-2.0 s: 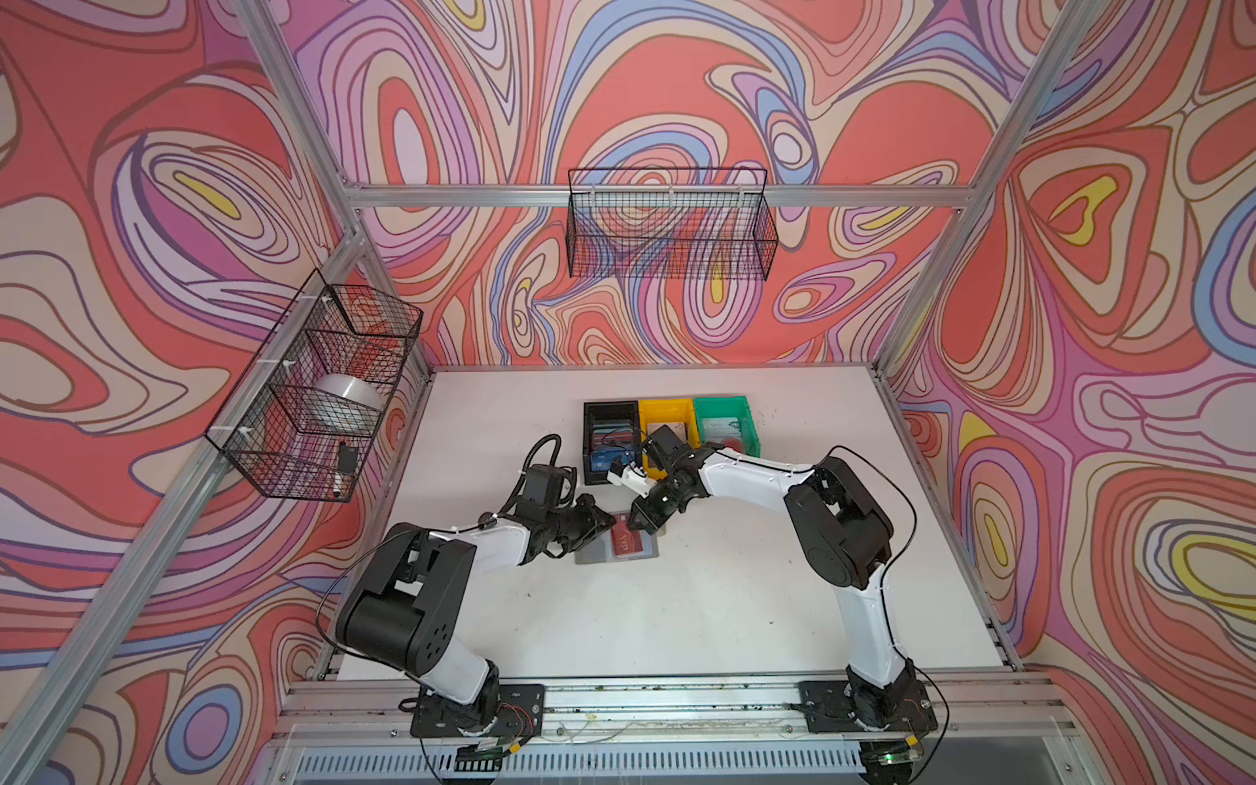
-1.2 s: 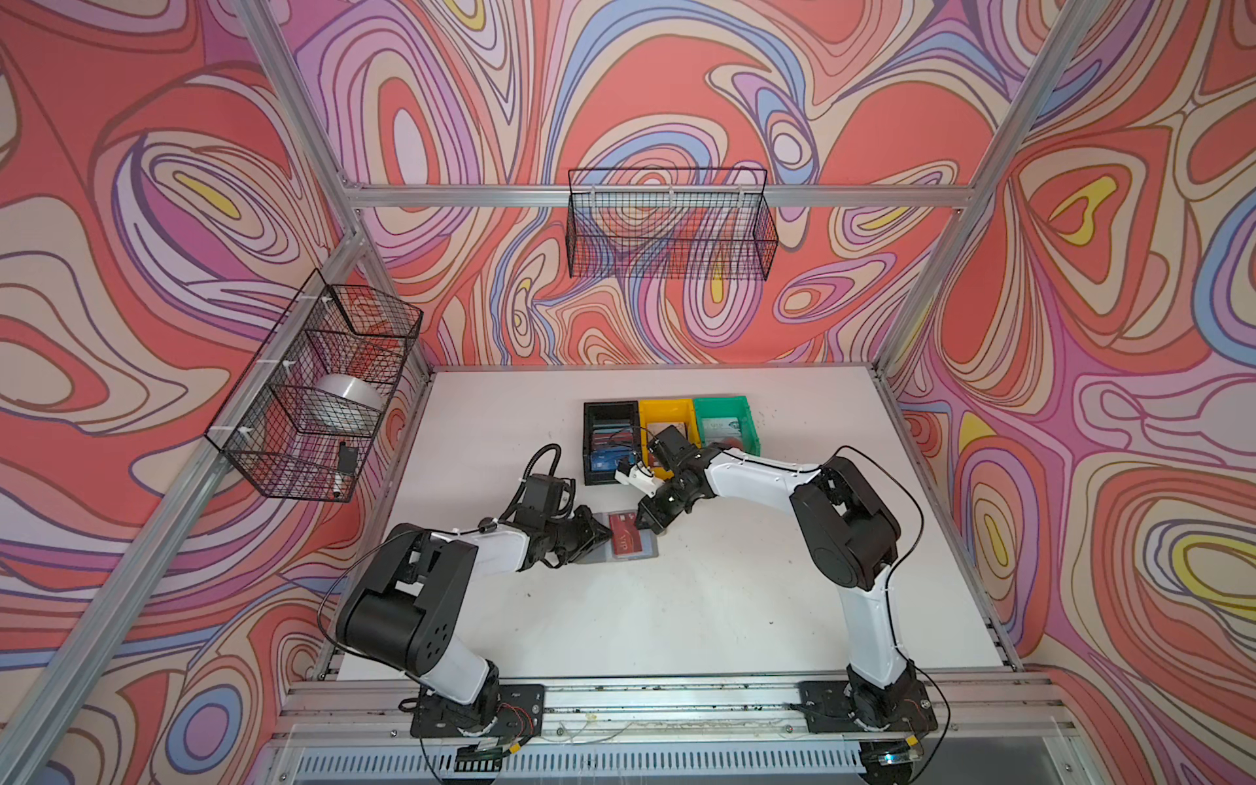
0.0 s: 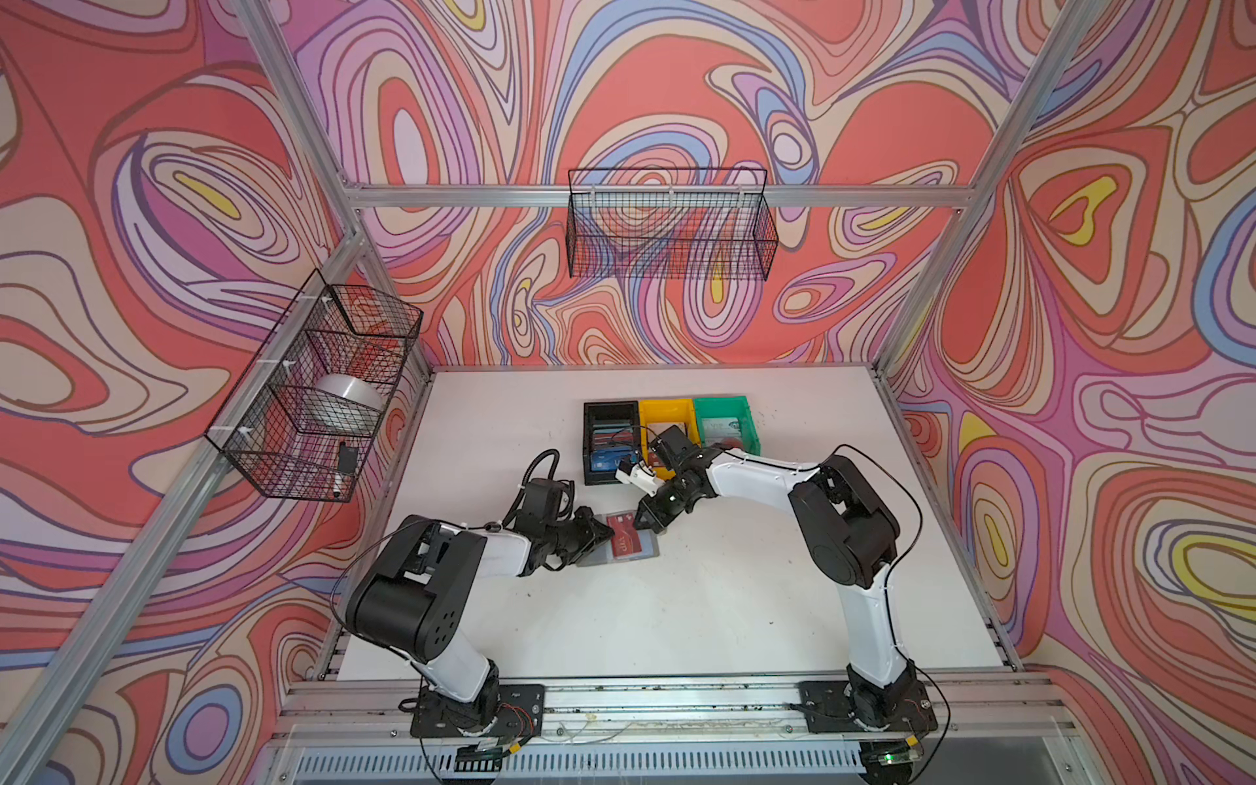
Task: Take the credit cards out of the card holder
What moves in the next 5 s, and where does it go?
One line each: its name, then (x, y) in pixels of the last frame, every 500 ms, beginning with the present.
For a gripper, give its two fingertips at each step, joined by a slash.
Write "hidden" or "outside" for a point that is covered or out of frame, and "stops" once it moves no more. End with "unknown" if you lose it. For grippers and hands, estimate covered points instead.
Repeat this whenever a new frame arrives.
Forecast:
red credit card: (626, 534) (624, 536) (624, 536) (621, 536) (613, 537) (601, 539) (596, 535) (596, 528) (601, 518) stops
robot's left gripper: (612, 535)/(614, 534) (611, 539)/(612, 538) (610, 540)/(611, 539) (612, 539)/(612, 539) (600, 542)/(600, 542) (587, 540)/(587, 540) (585, 537)/(585, 537) (587, 528)/(587, 528) (589, 520)/(589, 520) stops
robot's right gripper: (636, 527)/(636, 527) (635, 528)/(635, 527) (635, 528)/(635, 527) (635, 528)/(635, 527) (635, 528)/(635, 527) (635, 529)/(636, 528) (635, 525)/(635, 525) (630, 529)/(632, 529) (625, 523)/(627, 524) (619, 518)/(622, 520) (614, 508)/(616, 510)

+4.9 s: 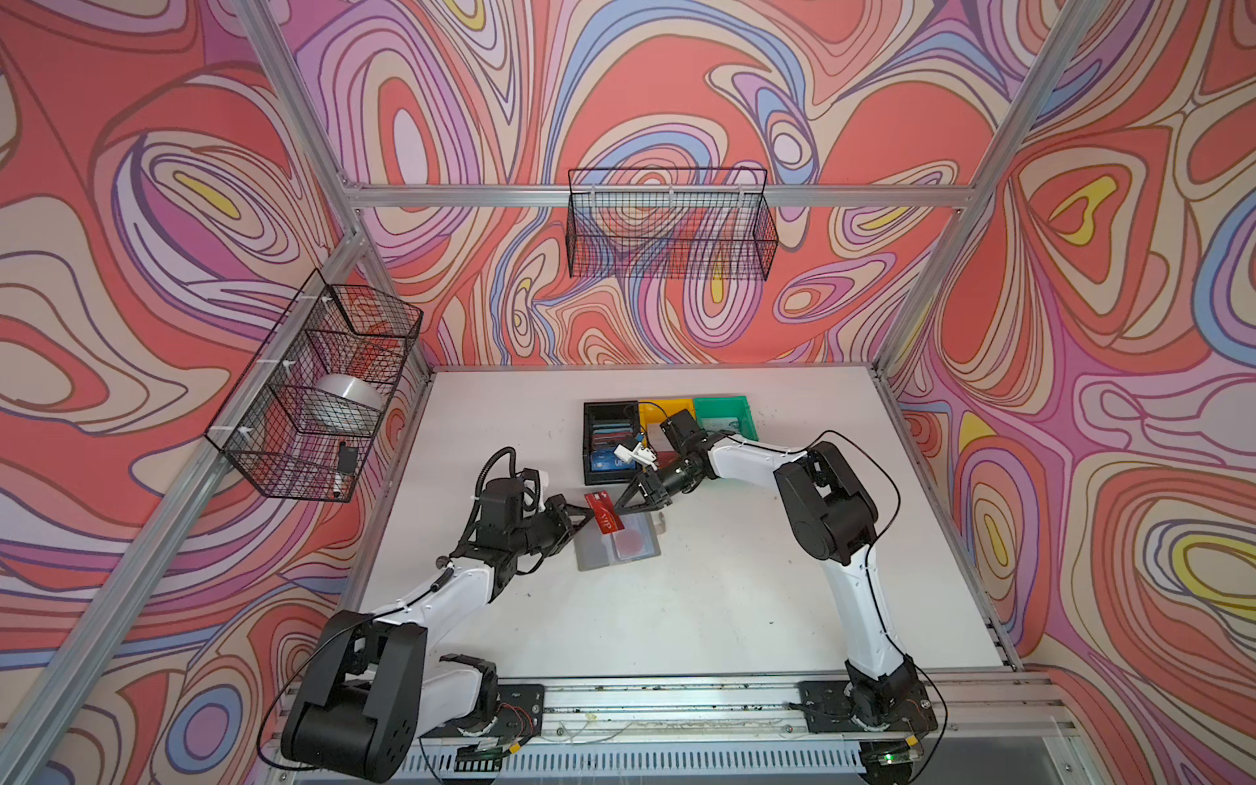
red credit card: (605, 512) (605, 512) (605, 512) (606, 512) (608, 512) (612, 512) (646, 474) (671, 440) (669, 442) (669, 452) (669, 456)
robot's right gripper: (615, 510)/(617, 512) (613, 507)/(615, 509) (614, 509)/(616, 511) (613, 510)/(615, 512) (614, 509)/(614, 510) (617, 508)/(618, 508) (655, 444)/(655, 444) (677, 436)/(677, 435) (678, 435)/(678, 435) (673, 453)/(673, 453) (676, 462)/(676, 461)

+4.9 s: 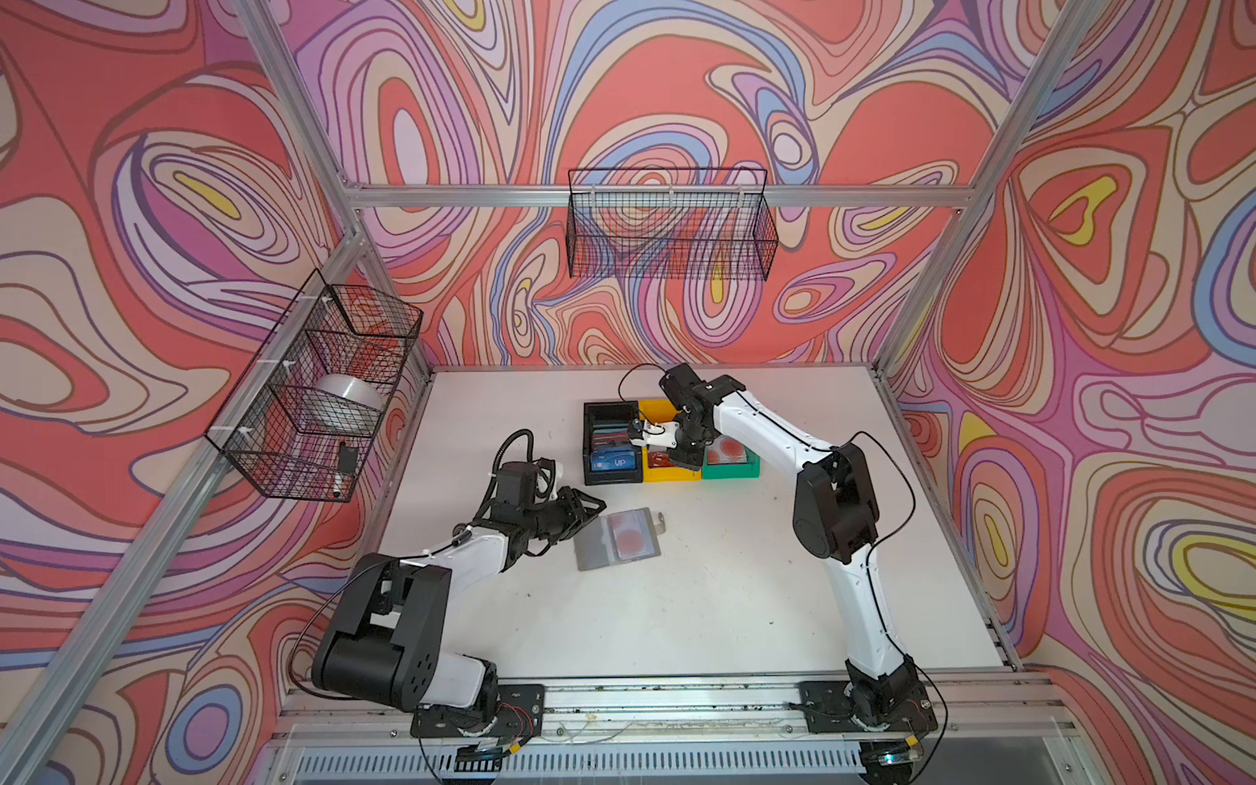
robot's left gripper: (598, 512)/(605, 505) (600, 513)/(606, 506) (600, 514)/(607, 508) (594, 521)/(601, 514) (582, 547)/(588, 542) (578, 557)/(585, 552) (582, 554)/(587, 549) (583, 552)/(589, 547) (587, 526)/(594, 519) (602, 529)/(606, 525) (605, 536)/(608, 532)
robot's right gripper: (675, 460)/(676, 460) (675, 463)/(676, 461) (674, 455)/(677, 440) (659, 459)/(661, 455) (642, 517)/(643, 517) (645, 531)/(645, 531) (642, 530)/(642, 529) stops

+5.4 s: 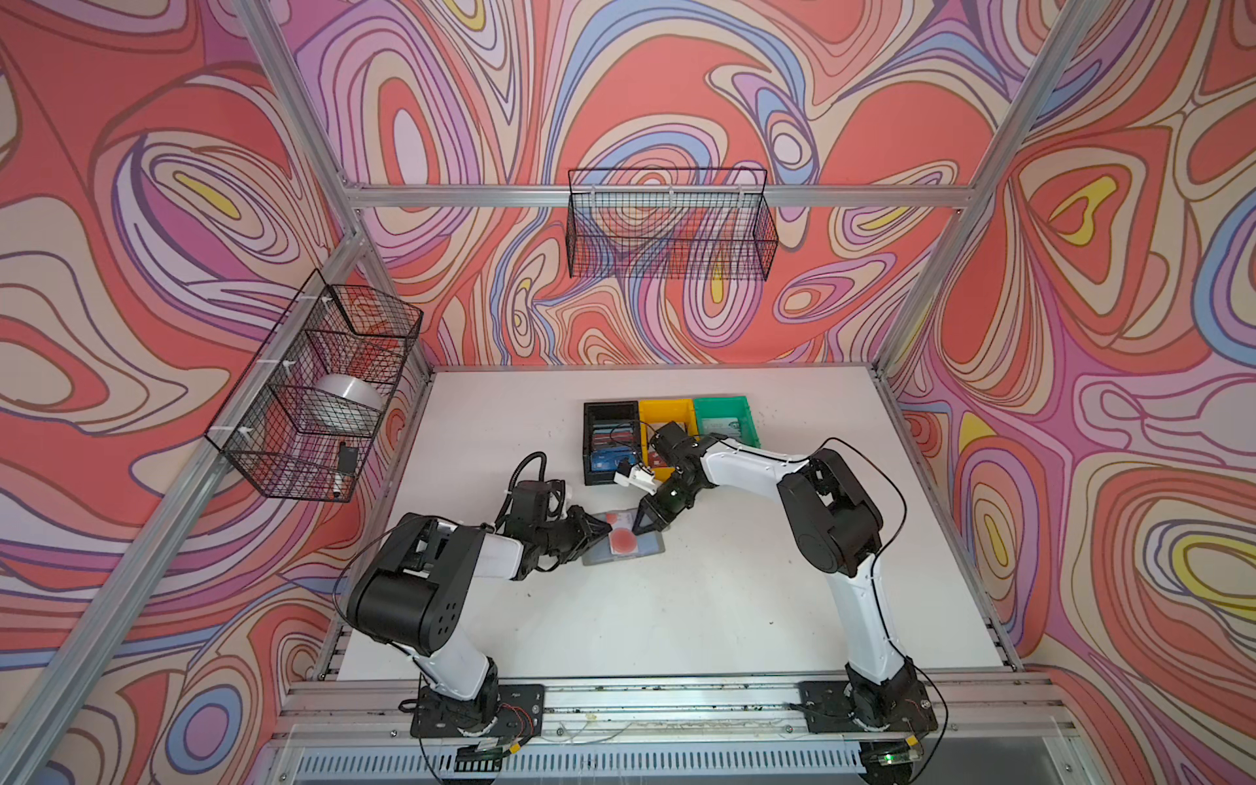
robot's left gripper: (609, 532)/(611, 529) (612, 528)/(612, 528) (608, 534)/(608, 534) (607, 536)/(607, 536) (604, 542)/(605, 541) (604, 544)/(604, 544) (603, 545)/(603, 545) (597, 543)/(597, 543) (589, 549)/(592, 545) (593, 549)/(597, 544) (600, 544)/(604, 540)

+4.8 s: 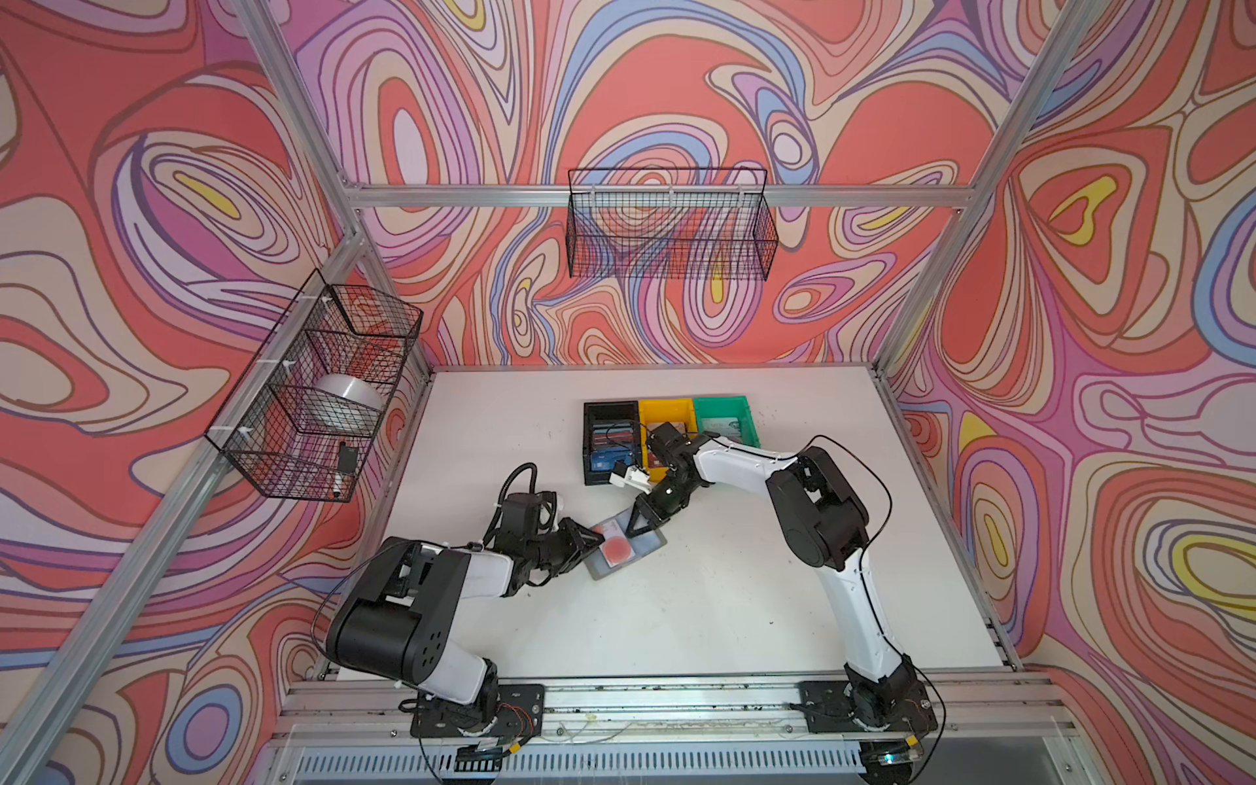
white card with red circles: (610, 544) (612, 542) (608, 539) (601, 534) (608, 518) (617, 506) (621, 500) (627, 501) (631, 502) (644, 499) (659, 496)
robot's left gripper: (600, 544)/(604, 540) (604, 541)/(604, 541) (596, 545)/(596, 545) (584, 540)/(584, 540) (593, 511)/(593, 511) (609, 501)/(609, 501) (610, 496)/(610, 496) (617, 500)/(617, 499) stops
robot's right gripper: (629, 536)/(629, 536) (628, 536)/(629, 536) (628, 537)/(628, 536) (631, 536)/(633, 535) (639, 490)/(639, 493) (640, 494)/(638, 499) stops

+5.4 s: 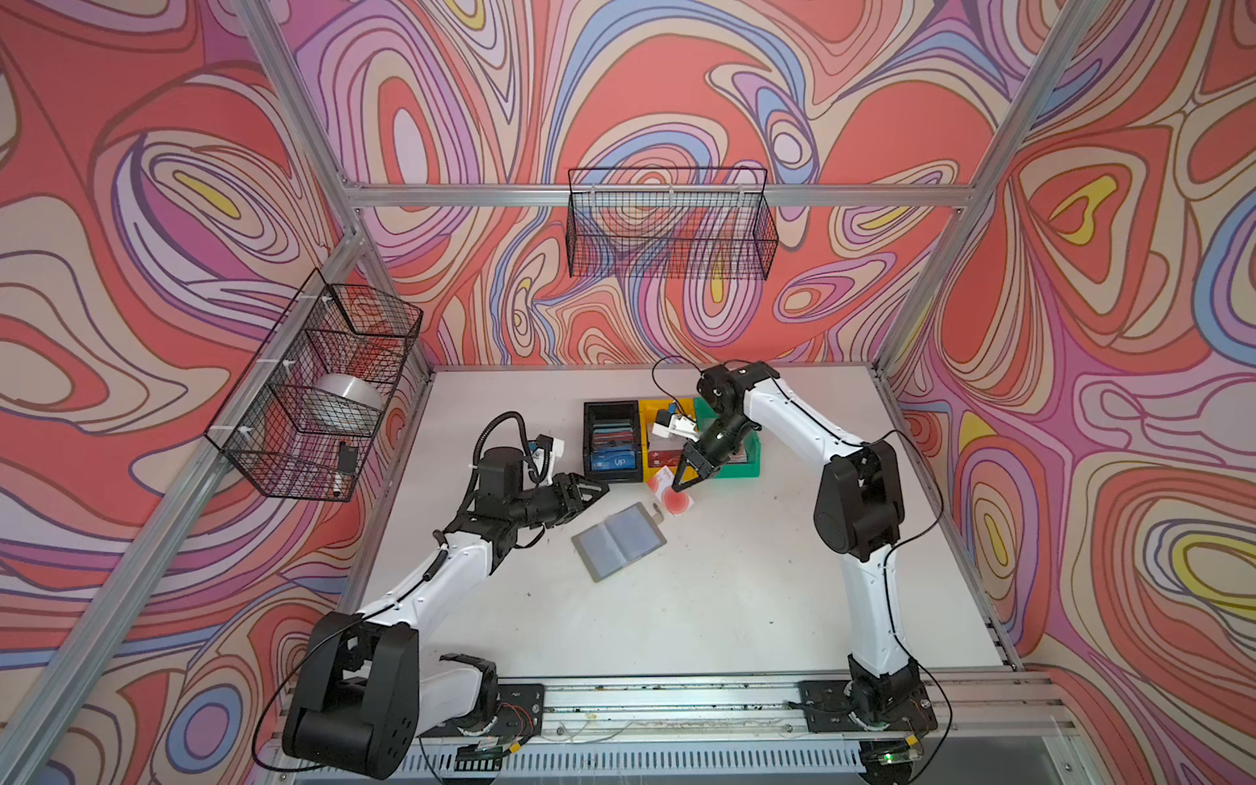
white card with red circles: (671, 493) (726, 438) (725, 440) (725, 445) (727, 447) (728, 447) (726, 442) stops
robot's left gripper: (601, 495)/(608, 489) (599, 504)/(607, 498) (597, 509)/(604, 502) (596, 509)/(604, 503) (596, 510)/(604, 504) (597, 511)/(605, 504) (597, 510)/(605, 503) (594, 508)/(603, 501) (524, 454)/(557, 436) (468, 483)/(514, 473) (474, 479)/(519, 472)
robot's right gripper: (676, 489)/(676, 489) (730, 434)/(730, 434) (738, 423)/(739, 422) (738, 437)/(738, 436) (735, 448)/(735, 448) (734, 459)/(734, 458) (729, 467)/(736, 428) (722, 443)/(742, 404) (793, 408)/(842, 394) (828, 427)/(876, 435) (817, 435)/(862, 441)

